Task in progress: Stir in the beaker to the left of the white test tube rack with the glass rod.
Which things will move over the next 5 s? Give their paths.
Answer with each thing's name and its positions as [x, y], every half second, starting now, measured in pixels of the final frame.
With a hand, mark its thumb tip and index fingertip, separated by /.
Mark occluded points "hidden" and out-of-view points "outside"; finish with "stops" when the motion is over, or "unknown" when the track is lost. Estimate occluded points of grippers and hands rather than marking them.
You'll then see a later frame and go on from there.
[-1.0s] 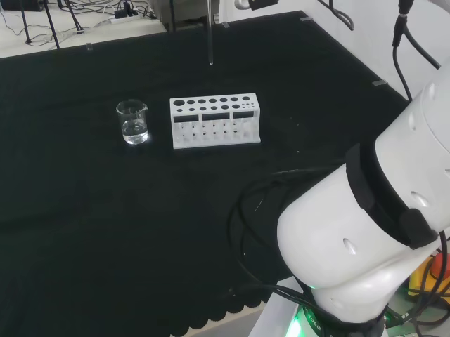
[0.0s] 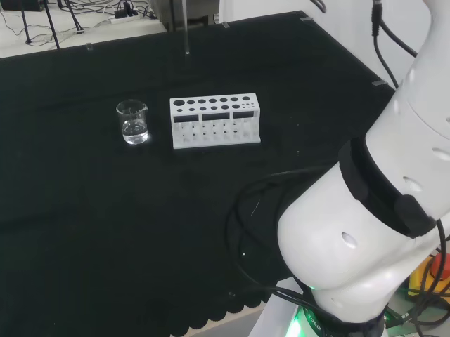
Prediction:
glass rod: [184, 5] [156, 14] [136, 25] [128, 35] [124, 44] [122, 57] [126, 77] [124, 87] [120, 86] [131, 86] [130, 88]
five-fingered robot hand: outside outside outside outside [117, 6]/[112, 7] [115, 21]/[110, 24] [120, 41]/[115, 46] [118, 51]/[114, 57] [114, 48]/[109, 54] [126, 49]/[122, 55] [124, 50]/[120, 56]

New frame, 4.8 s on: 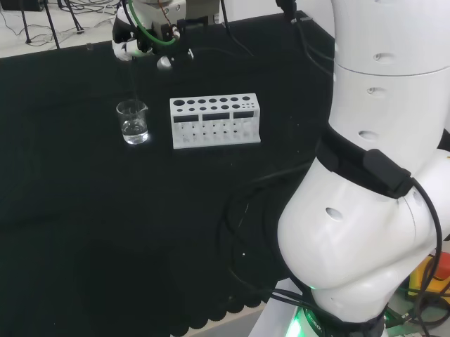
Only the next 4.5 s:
glass rod: [134, 87] [124, 88] [125, 86] [134, 88] [130, 87] [126, 85] [128, 89] [123, 86] [129, 82] [136, 82]
five-fingered robot hand: [129, 50]/[124, 55] [118, 51]/[114, 57] [119, 48]/[115, 55] [129, 50]/[124, 56] [124, 49]/[120, 56] [120, 49]/[116, 55] [122, 53]/[119, 59] [117, 49]/[113, 56] [123, 45]/[119, 52] [131, 44]/[128, 52]

